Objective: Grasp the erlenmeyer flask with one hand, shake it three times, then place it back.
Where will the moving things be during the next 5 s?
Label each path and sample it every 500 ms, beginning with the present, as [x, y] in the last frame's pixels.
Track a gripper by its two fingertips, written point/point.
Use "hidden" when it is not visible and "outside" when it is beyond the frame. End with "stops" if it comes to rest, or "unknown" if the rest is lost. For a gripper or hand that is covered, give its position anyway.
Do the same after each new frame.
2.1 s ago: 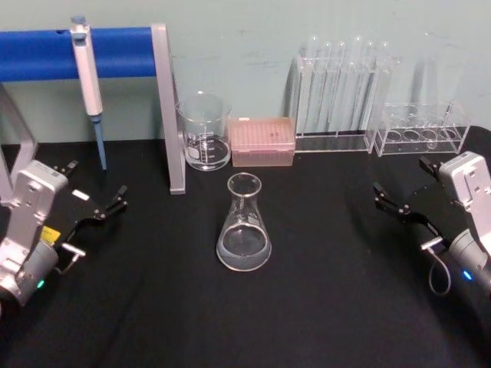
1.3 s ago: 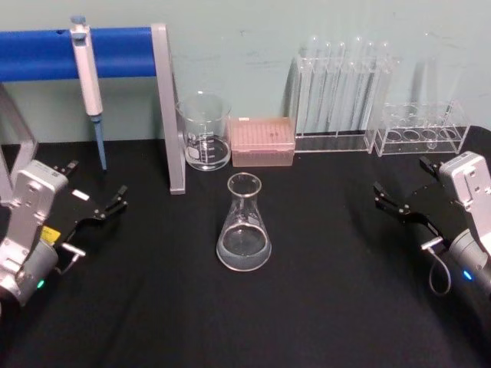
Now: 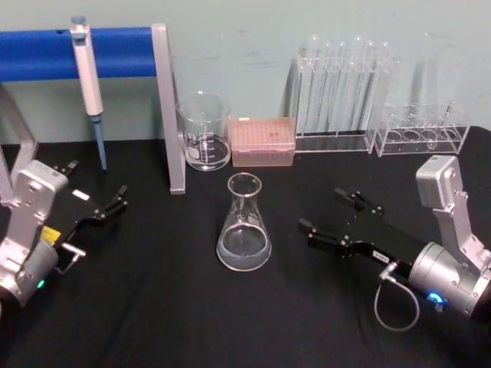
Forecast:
robot's right gripper: [305, 224]/[339, 195] [285, 236]/[317, 204] [260, 236]/[291, 202] [244, 223]/[274, 189] [231, 216]/[262, 181] [224, 212]/[256, 179] [223, 210]/[255, 177] [221, 211]/[253, 178] [221, 211]/[253, 179] [223, 208]/[250, 182] [230, 202]/[244, 188]

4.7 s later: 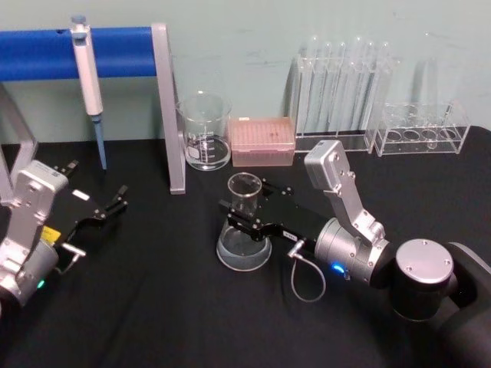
glass Erlenmeyer flask: [244, 226] [245, 225] [249, 217] [259, 185] [265, 175] [271, 166] [269, 167] [255, 179] [229, 211] [213, 238] [217, 231]
robot's right gripper: [226, 205]/[247, 184] [230, 202]/[244, 188] [233, 192]/[248, 178] [245, 157]/[262, 143] [253, 141]/[271, 127] [257, 137]/[275, 122] [256, 138]/[274, 123] [242, 148]/[259, 132] [210, 185]/[224, 165] [190, 219]/[201, 195] [193, 212]/[205, 189]

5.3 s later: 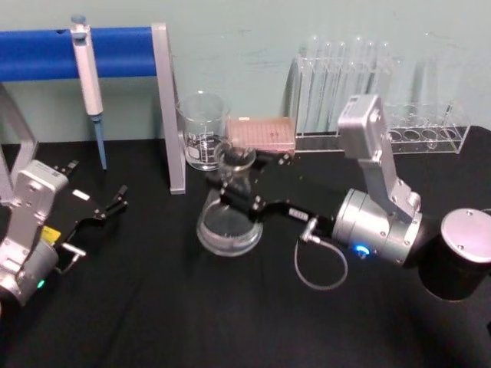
glass Erlenmeyer flask: [232, 203] [269, 174] [306, 145] [290, 159] [274, 173] [251, 195] [226, 223] [216, 238] [223, 222] [263, 175] [300, 142]
robot's right gripper: [214, 176]/[229, 156] [262, 131]/[280, 117] [296, 116]/[314, 104] [312, 110]/[331, 100] [278, 130]/[295, 118] [234, 166]/[250, 150] [206, 199]/[219, 178] [193, 222]/[203, 197] [204, 199]/[216, 177] [245, 143]/[260, 126] [293, 109]/[311, 97]

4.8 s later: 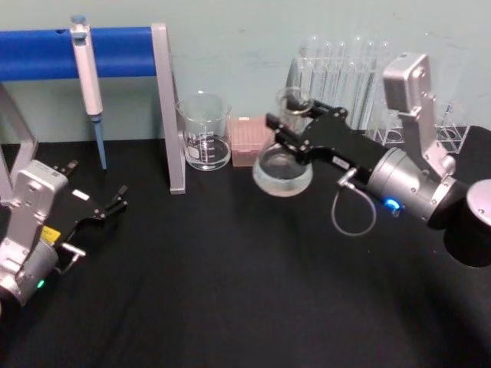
glass Erlenmeyer flask: [286, 146] [321, 134] [324, 136] [292, 154] [269, 169] [254, 181] [245, 193] [242, 204] [242, 213] [241, 219] [239, 223]
robot's right gripper: [275, 118]/[292, 104] [312, 105]/[330, 94] [313, 106]/[332, 95] [278, 126]/[295, 112] [254, 141]/[270, 126] [237, 154]/[252, 137] [229, 167]/[243, 150] [227, 178]/[241, 162] [228, 187]/[241, 172] [226, 194]/[239, 179] [223, 200]/[237, 185]

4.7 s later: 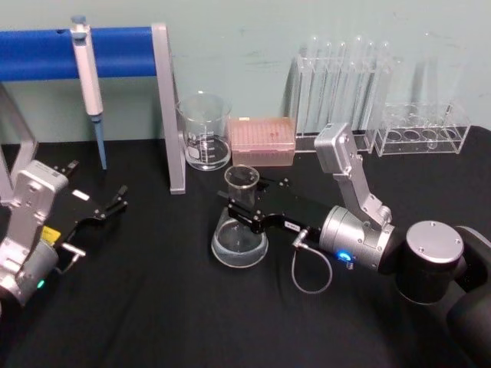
robot's right gripper: [225, 195]/[238, 180] [222, 202]/[236, 187] [222, 204]/[235, 190] [221, 205]/[235, 190] [222, 205]/[235, 190] [216, 212]/[241, 185] [215, 215]/[244, 183] [233, 222]/[260, 187] [267, 228]/[293, 191] [304, 171]/[340, 145] [308, 155]/[349, 139]

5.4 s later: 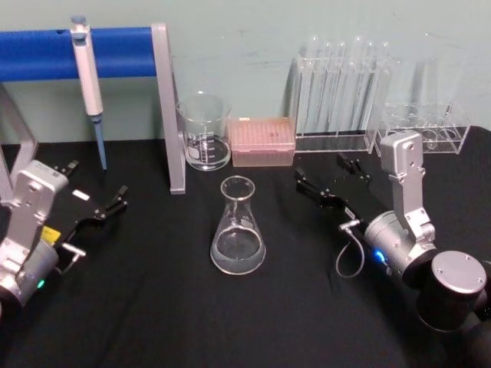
robot's right gripper: [302, 174]/[342, 159] [300, 184]/[340, 168] stops

